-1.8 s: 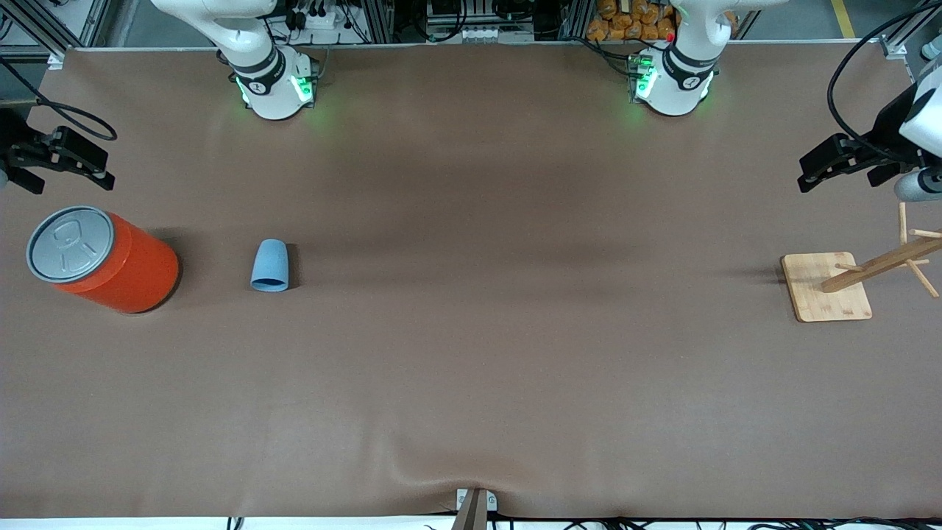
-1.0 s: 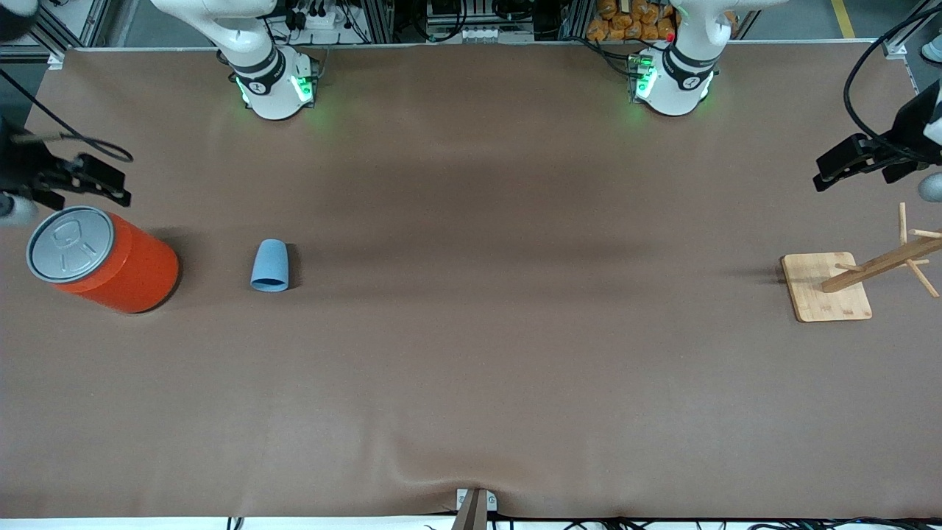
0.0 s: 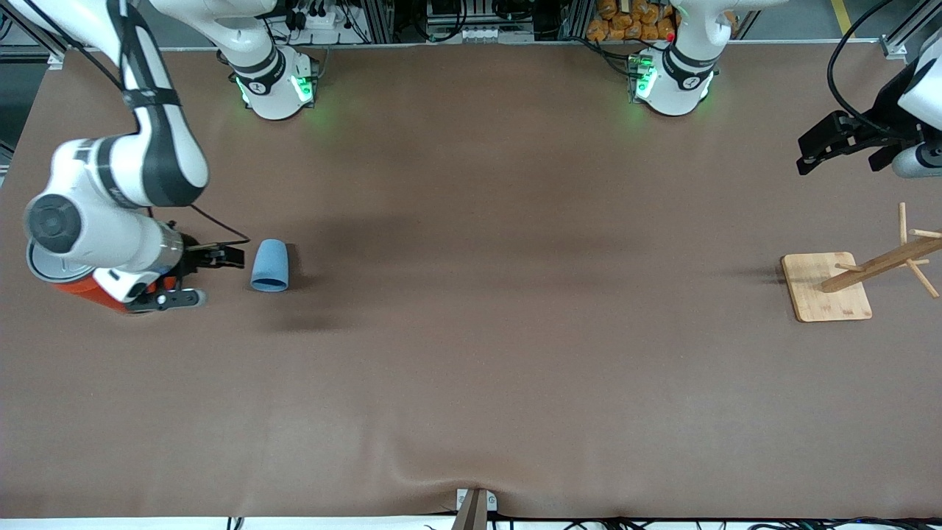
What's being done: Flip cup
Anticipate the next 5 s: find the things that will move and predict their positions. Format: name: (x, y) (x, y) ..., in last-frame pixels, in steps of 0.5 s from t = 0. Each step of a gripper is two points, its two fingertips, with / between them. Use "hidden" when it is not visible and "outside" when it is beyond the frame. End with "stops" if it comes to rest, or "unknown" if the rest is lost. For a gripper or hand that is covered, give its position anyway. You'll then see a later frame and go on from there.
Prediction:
blue cup: (271, 265) (271, 265) (271, 265) (276, 268) (295, 275) (378, 273) (468, 260) (500, 251) (508, 254) stops
robot's left gripper: (802, 169)/(868, 165) (815, 170)/(881, 166) (818, 171)/(885, 166) (819, 170)/(885, 166) (823, 170)/(890, 166) (834, 168)/(902, 165) (833, 178)/(899, 174) (819, 193)/(882, 190) (756, 231)/(805, 231) (689, 251)/(719, 248) (650, 249)/(665, 249)
robot's right gripper: (195, 267)/(238, 263) (236, 260)/(275, 255) (245, 262)/(283, 256) (259, 270)/(290, 265) (263, 277)/(295, 268) (356, 277)/(386, 254) (465, 285)/(474, 254) (502, 267)/(503, 239) (509, 269)/(510, 241) stops

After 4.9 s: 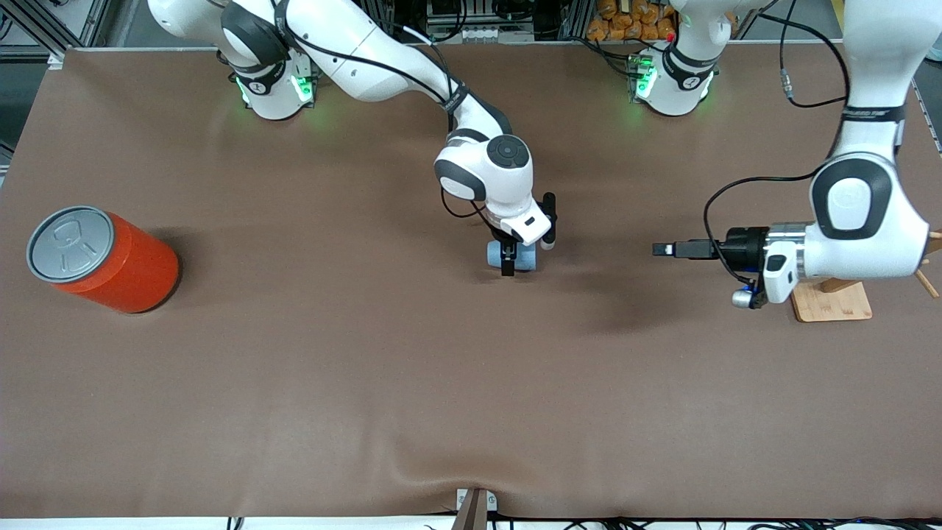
blue cup: (511, 256) (511, 256) (511, 256) (511, 256) (511, 256) (511, 256) (511, 258) (515, 261) (586, 273) (675, 295) (715, 308)
robot's left gripper: (653, 249)/(670, 249) (624, 246)/(633, 250) (594, 250)/(598, 255) (570, 250)/(574, 254) (544, 250)/(549, 253) (527, 254)/(533, 257) (519, 255)/(521, 257) (519, 260)/(519, 261) (583, 269)/(584, 269) (690, 298)/(692, 298) (705, 307)/(707, 307)
robot's right gripper: (509, 274)/(510, 241) (508, 272)/(509, 239) (500, 259)/(503, 224) (416, 283)/(437, 243) (236, 328)/(286, 290) (128, 287)/(192, 266) (94, 229)/(152, 233) (85, 201)/(142, 206) (65, 191)/(126, 198) stops

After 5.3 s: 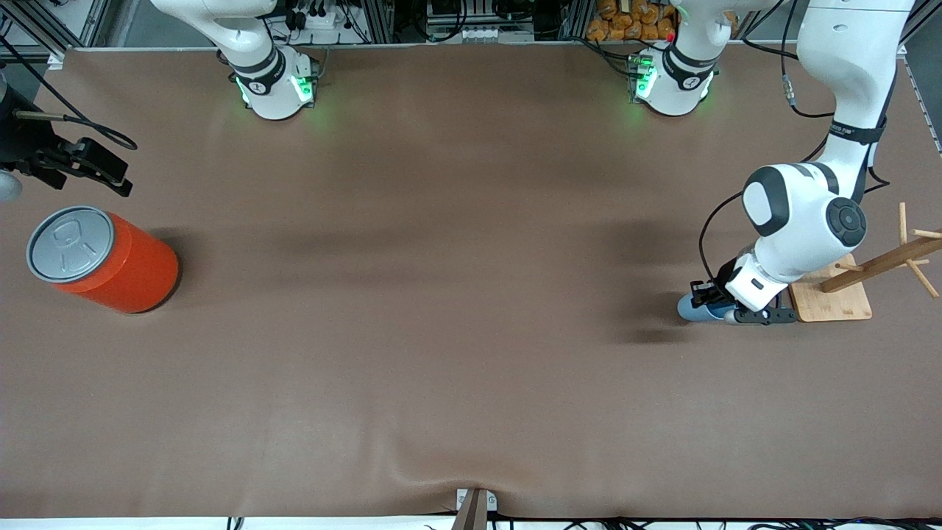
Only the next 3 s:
robot's left gripper: (694, 305)/(696, 305) (686, 302)/(711, 302) (740, 286)/(783, 287) (794, 242)/(846, 242) (806, 191)/(865, 191) (802, 181)/(864, 183) (808, 164)/(873, 165)

